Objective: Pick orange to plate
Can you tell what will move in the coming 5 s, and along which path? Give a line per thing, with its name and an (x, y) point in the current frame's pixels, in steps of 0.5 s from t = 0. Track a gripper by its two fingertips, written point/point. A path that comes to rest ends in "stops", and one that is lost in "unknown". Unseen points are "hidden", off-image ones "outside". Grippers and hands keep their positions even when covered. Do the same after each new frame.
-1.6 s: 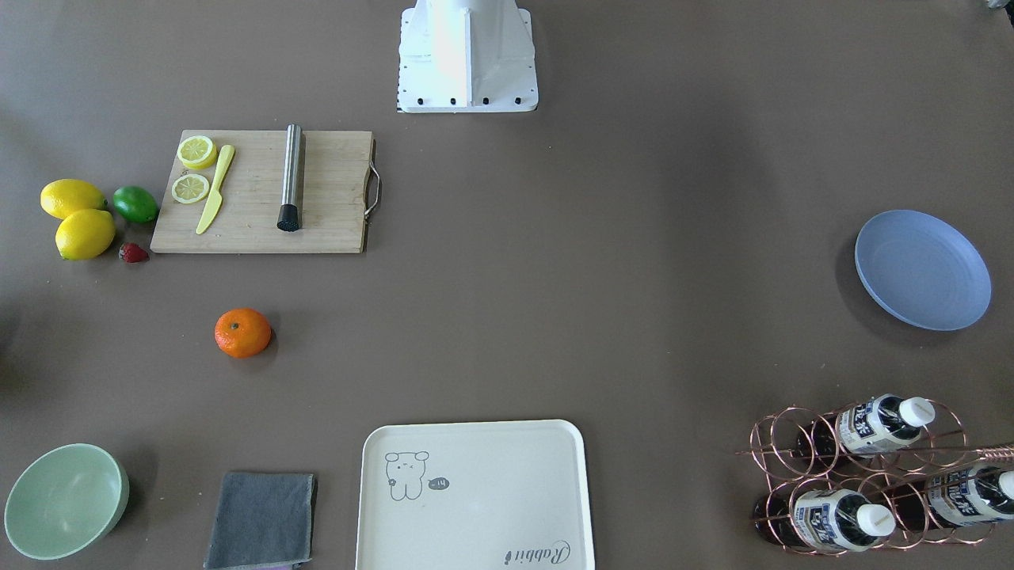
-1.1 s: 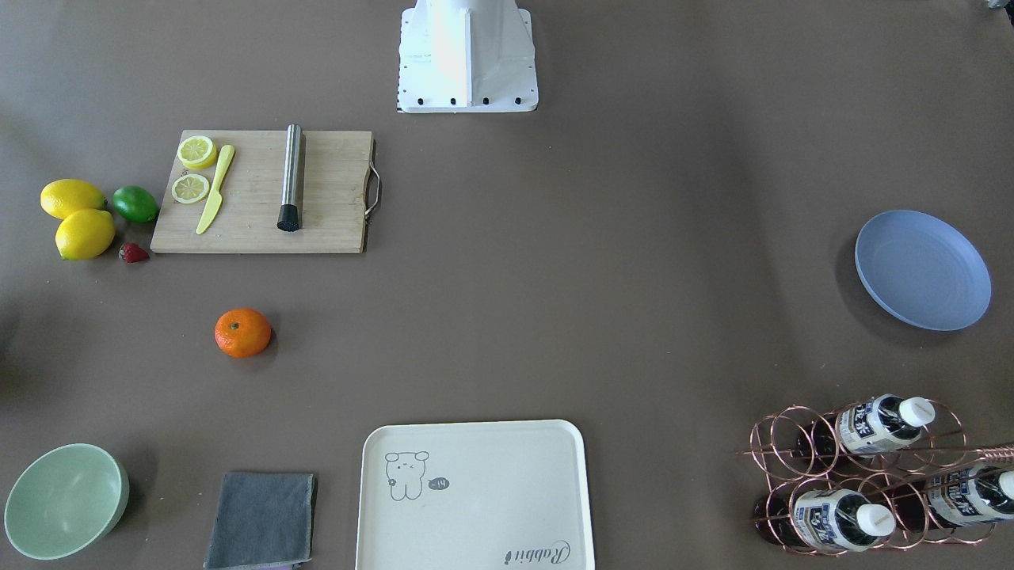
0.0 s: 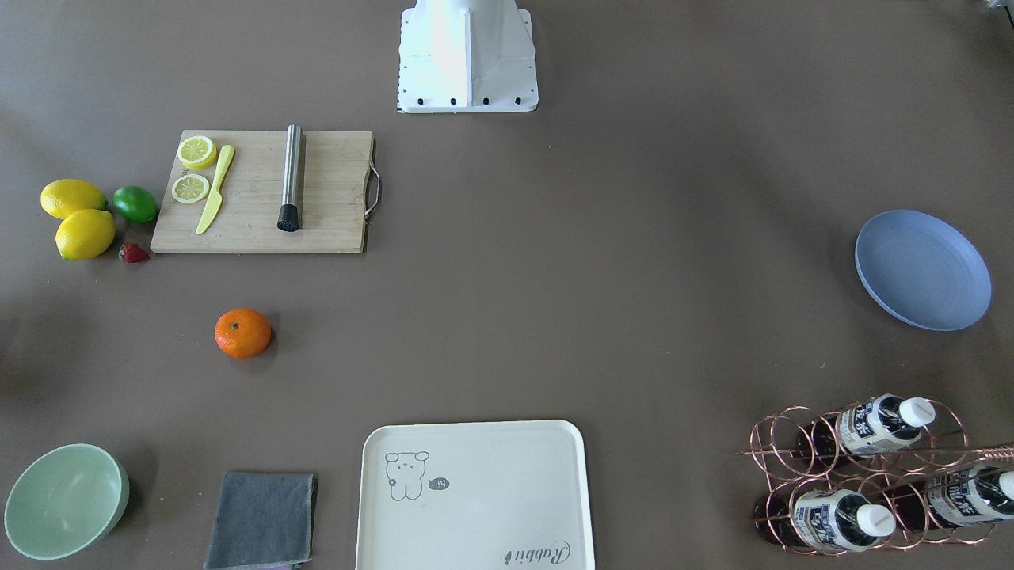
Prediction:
blue plate: (922, 269) (922, 269) (921, 268) (912, 255) (902, 243) (889, 230) (852, 214) (815, 199) (706, 207) (592, 217) (478, 227)
robot's left gripper: outside (1012, 257)/(965, 243) (1001, 252)/(957, 240) (986, 251)/(944, 238) (961, 250)/(943, 244) (947, 246)/(943, 245) (930, 244)/(928, 243) (883, 212)/(881, 210) (737, 202)/(735, 201) (618, 209)/(616, 209) (539, 219)/(537, 219)
robot's right gripper: outside outside outside outside outside outside outside outside (95, 254)/(26, 260) (164, 269)/(98, 274) (201, 296)/(136, 302)

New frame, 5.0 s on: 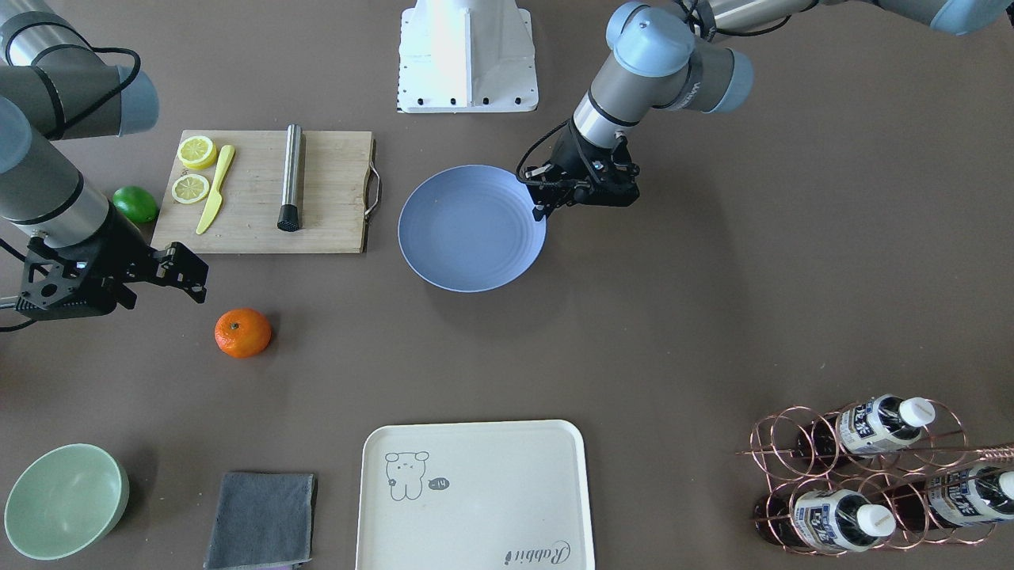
orange: (242, 332) (242, 332) (242, 332) (242, 332) (242, 332) (249, 328) (267, 318) (312, 295) (388, 260) (429, 243) (444, 239)
robot's left gripper: (537, 220)/(535, 220) (524, 229)/(522, 229) (527, 230)/(524, 230) (541, 231)/(512, 231) (551, 228)/(505, 228) (551, 228)/(503, 227) (568, 245)/(519, 244) (640, 265)/(585, 254) (701, 275)/(643, 262) (738, 275)/(681, 264) (758, 275)/(702, 264)
robot's right gripper: (202, 297)/(138, 303) (230, 306)/(169, 312) (245, 303)/(186, 307) (260, 317)/(201, 320) (273, 337)/(214, 338) (274, 337)/(217, 337) (284, 328)/(237, 330) (339, 293)/(293, 296) (428, 260)/(383, 261) (458, 243)/(414, 245) (467, 245)/(424, 246)

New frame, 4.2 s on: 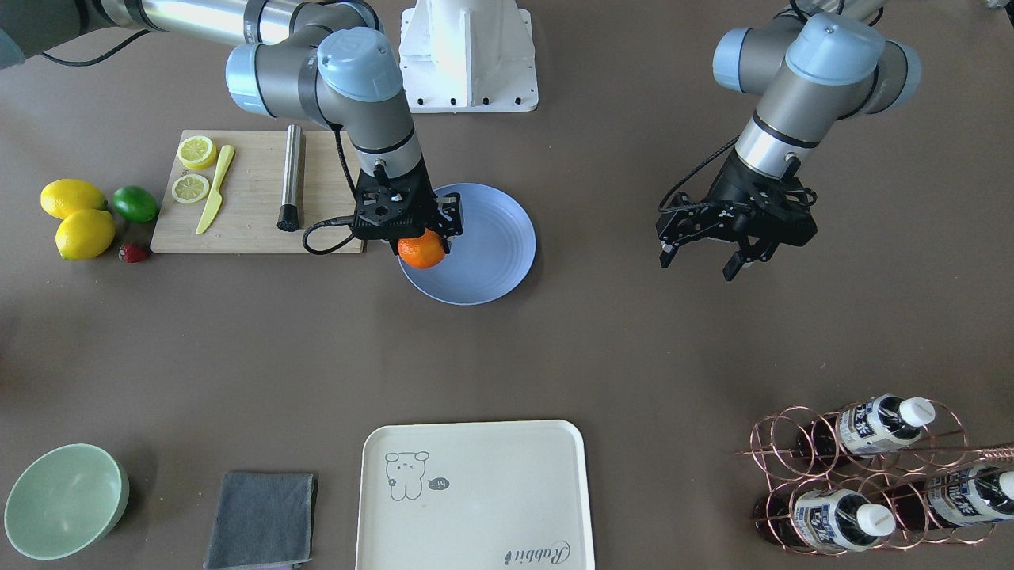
orange: (420, 245) (435, 241) (451, 237) (468, 246) (477, 252) stops
robot's left gripper: (722, 278)/(663, 266) (748, 273)/(692, 262) (766, 278)/(710, 267) (782, 282)/(724, 271) (789, 276)/(731, 265) (893, 249)/(831, 237) outside/(1009, 202) outside outside stops
robot's right gripper: (447, 250)/(402, 251) (462, 246)/(419, 247) (474, 242)/(431, 242) (491, 243)/(448, 242) (465, 253)/(409, 247) (284, 228)/(218, 224) (65, 222)/outside outside outside stops

